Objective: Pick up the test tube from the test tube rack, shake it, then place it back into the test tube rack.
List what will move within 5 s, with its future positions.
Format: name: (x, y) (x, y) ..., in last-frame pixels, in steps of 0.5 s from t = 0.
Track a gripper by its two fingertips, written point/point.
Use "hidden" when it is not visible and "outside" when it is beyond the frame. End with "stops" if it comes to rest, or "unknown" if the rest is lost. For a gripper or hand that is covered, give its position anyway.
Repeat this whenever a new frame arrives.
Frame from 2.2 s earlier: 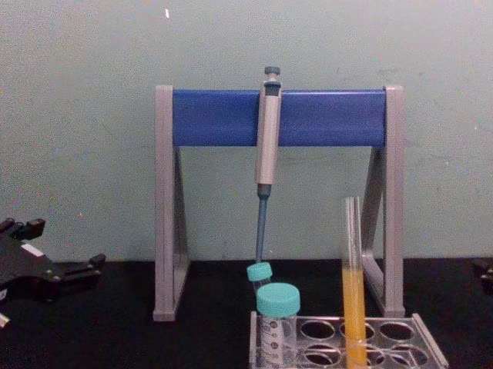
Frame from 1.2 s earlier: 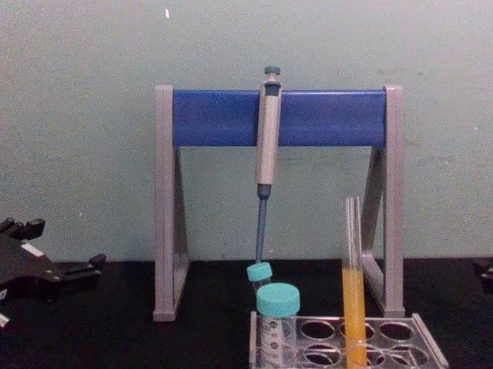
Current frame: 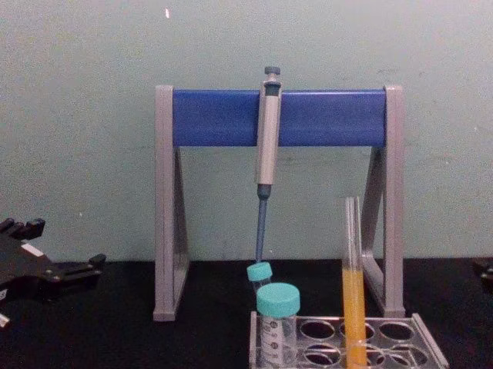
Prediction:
robot's right gripper: (481, 265)/outside (482, 264)/outside (466, 267)/outside (416, 274)/(466, 252) (368, 279)/(413, 260) (330, 283)/(376, 262) (310, 282)/(356, 260) (309, 282)/(355, 260) (317, 277)/(346, 263) (328, 273)/(340, 268) (328, 273)/(340, 268)

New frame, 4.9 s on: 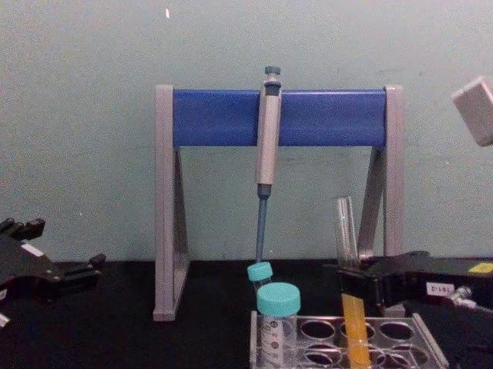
glass test tube with orange liquid: (351, 288) (357, 278) (366, 251) (370, 205) (363, 177) (370, 180) (416, 202) (354, 203) (371, 194) (394, 185) (387, 186)
robot's right gripper: (328, 273)/(340, 268) (332, 263)/(343, 257) (344, 236)/(356, 230) (348, 178)/(361, 173) (340, 158)/(353, 154) (346, 159)/(358, 154) (395, 180)/(408, 174) (328, 187)/(340, 181) (334, 153)/(347, 149) (358, 154)/(370, 150) (394, 185)/(406, 179)

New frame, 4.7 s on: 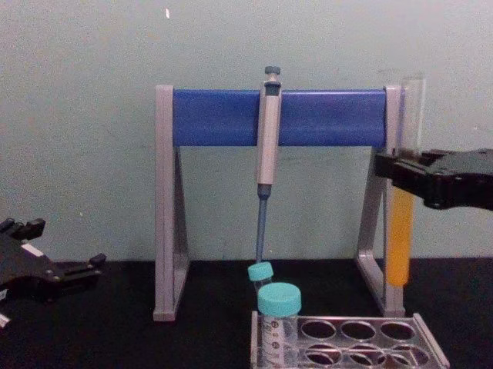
glass test tube with orange liquid: (405, 181) (371, 190) (347, 192) (367, 169) (388, 185) (403, 199) (391, 189) (380, 179) (371, 171) (372, 170) (376, 167)
robot's right gripper: (381, 162)/(393, 157) (364, 206)/(376, 200) (320, 165)/(333, 161) (348, 150)/(361, 146) (362, 154)/(376, 150) (375, 191)/(388, 184) (321, 165)/(334, 160) (344, 148)/(357, 144) (350, 151)/(363, 147) (349, 150)/(362, 147) (352, 145)/(365, 141)

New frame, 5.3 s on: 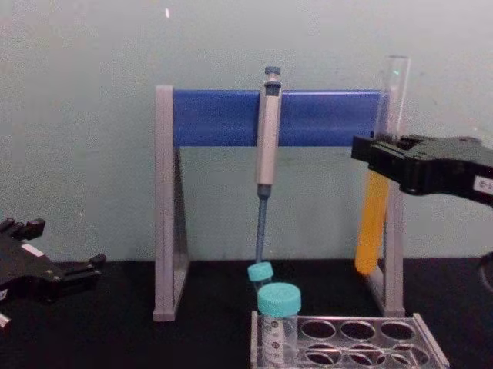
glass test tube with orange liquid: (382, 165) (394, 204) (384, 221) (372, 228) (371, 240) (367, 261) (365, 275) (364, 283) (362, 288) stops
robot's right gripper: (359, 146)/(373, 142) (374, 186)/(386, 180) (359, 201)/(370, 195) (348, 206)/(360, 200) (348, 221)/(359, 215) (344, 239)/(356, 233) (342, 255)/(354, 248) (341, 269)/(352, 263) (341, 275)/(353, 268) (341, 274)/(353, 267) (328, 279)/(360, 261)

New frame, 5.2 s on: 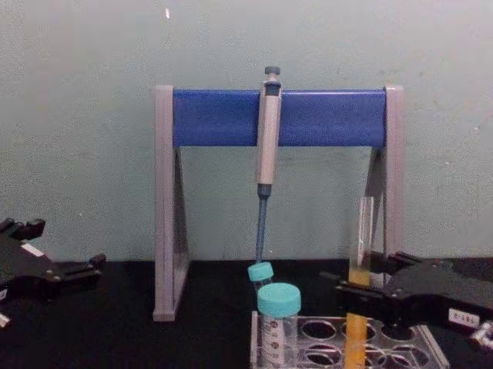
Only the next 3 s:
robot's right gripper: (325, 281)/(364, 259) (325, 283)/(374, 256) (414, 261)/(468, 235) (463, 296)/outside (450, 350)/outside stops

